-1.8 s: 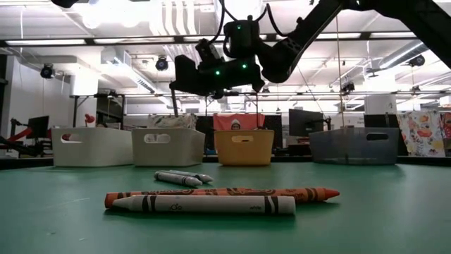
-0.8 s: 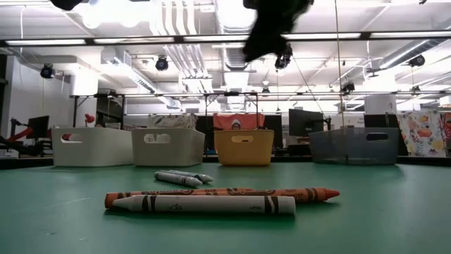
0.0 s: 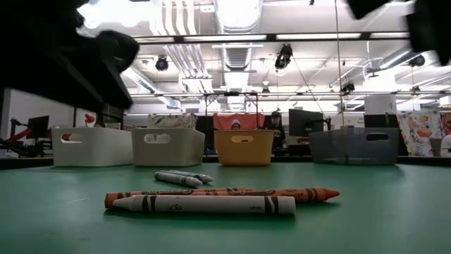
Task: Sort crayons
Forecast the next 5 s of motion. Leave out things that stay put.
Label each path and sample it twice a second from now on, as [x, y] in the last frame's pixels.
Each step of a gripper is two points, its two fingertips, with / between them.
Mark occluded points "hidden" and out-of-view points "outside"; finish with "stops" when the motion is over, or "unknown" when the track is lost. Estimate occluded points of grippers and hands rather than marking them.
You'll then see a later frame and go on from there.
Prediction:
robot's left gripper: [127, 104]/[106, 106] [152, 140]/[133, 151] [164, 155]/[146, 165] [166, 171]/[148, 180] [158, 188]/[143, 196] [142, 193]/[141, 193] [130, 98]/[130, 98] outside outside outside outside
robot's right gripper: [447, 42]/[448, 60] outside outside outside outside outside [332, 39]/[330, 55] outside outside outside outside

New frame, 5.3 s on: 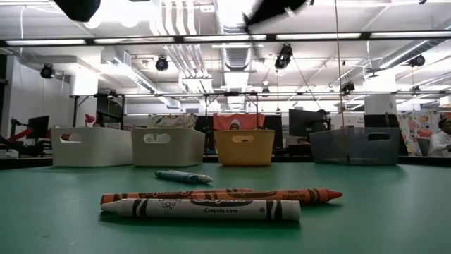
white crayon: [250, 34] [293, 81] [336, 128] hidden hidden hidden hidden hidden hidden hidden hidden
robot's left gripper: outside outside outside outside [173, 9]/outside [171, 92]/[159, 82] [155, 130]/[133, 139] [167, 140]/[143, 149] [173, 142]/[153, 149] [171, 171]/[152, 180] [156, 181]/[137, 188]
robot's right gripper: [239, 28]/[239, 28] [322, 100]/[323, 100] [326, 125]/[330, 124] [324, 104]/[329, 104] [317, 62]/[318, 69] [394, 99]/[392, 110] outside outside outside outside outside

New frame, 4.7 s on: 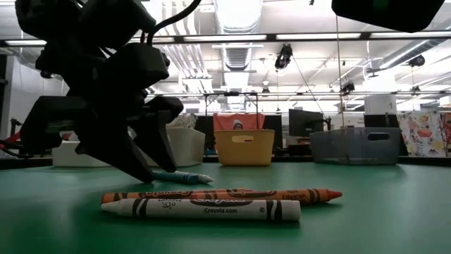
blue crayon: [178, 177] [168, 178] [158, 179] hidden hidden hidden hidden hidden hidden [245, 105] hidden
robot's left gripper: [169, 172]/[150, 181] [150, 184]/[137, 189] [139, 186]/[138, 186] [163, 134]/[163, 134] outside outside outside outside outside outside [138, 7]/[141, 3]
robot's right gripper: outside outside outside outside/[301, 5] [326, 52]/[310, 54] outside outside outside outside [230, 77]/[230, 77] [240, 122]/[241, 121]

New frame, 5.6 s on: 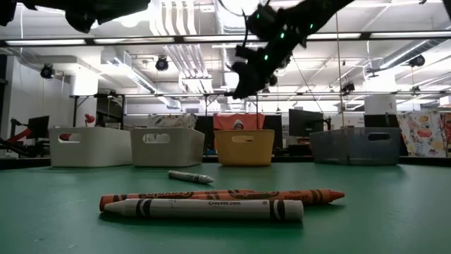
white crayon: [190, 177] [190, 177] [190, 177] [190, 177] [190, 177] [188, 178] [188, 122] hidden hidden hidden hidden
robot's left gripper: [146, 6]/[148, 0] [173, 39]/[173, 33] [188, 120]/[186, 122] [191, 142]/[182, 144] [189, 155]/[177, 158] [195, 182]/[182, 189] [190, 154]/[190, 154] outside outside outside outside
robot's right gripper: [234, 99]/[239, 98] [239, 77]/[240, 82] [291, 69]/[286, 78] [303, 63]/[296, 74] [303, 63]/[296, 74] [305, 68]/[299, 78] [298, 104]/[290, 111] [231, 47]/[229, 57] outside outside outside

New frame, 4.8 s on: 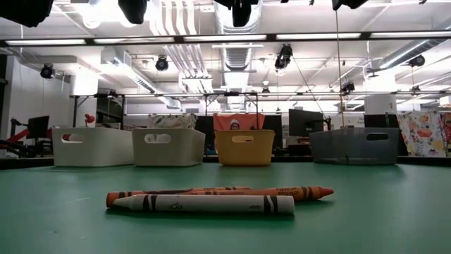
white crayon: hidden hidden [326, 108] [350, 127] hidden hidden hidden hidden hidden hidden hidden
orange crayon: [190, 193] [190, 193] [190, 193] [190, 193] [190, 193] [190, 193] [190, 193] [190, 193] [190, 193] [190, 193] [168, 188]
robot's left gripper: outside outside outside outside outside outside [131, 2]/outside outside outside outside outside
robot's right gripper: outside [215, 49]/[215, 50] [333, 111]/[333, 110] [345, 124]/[350, 121] [325, 101]/[331, 98] [303, 41]/[305, 48] [334, 33]/[311, 53] [291, 168]/[283, 159] [301, 197]/[292, 185] [301, 214]/[296, 208] [293, 190]/[293, 190]

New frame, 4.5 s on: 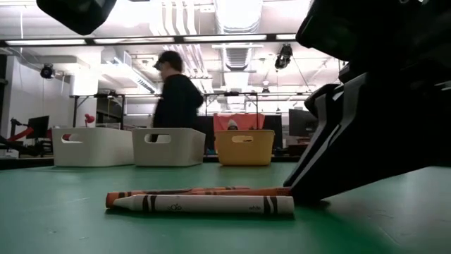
orange crayon: [218, 196] hidden hidden hidden hidden hidden hidden hidden [132, 30] [139, 45] [159, 54]
orange crayon: [190, 193] [168, 188] [146, 183] [131, 179] stops
robot's left gripper: outside outside [126, 23]/[117, 8] [139, 6]/outside outside outside outside outside [136, 29]/[136, 29] [141, 32]/[141, 32] [113, 84]/[113, 84]
robot's right gripper: [301, 214]/[296, 208] [293, 190]/[293, 190] [245, 84]/[245, 84] outside outside outside outside outside [186, 9]/[190, 14] [185, 11]/[190, 16] [185, 17]/[189, 21]

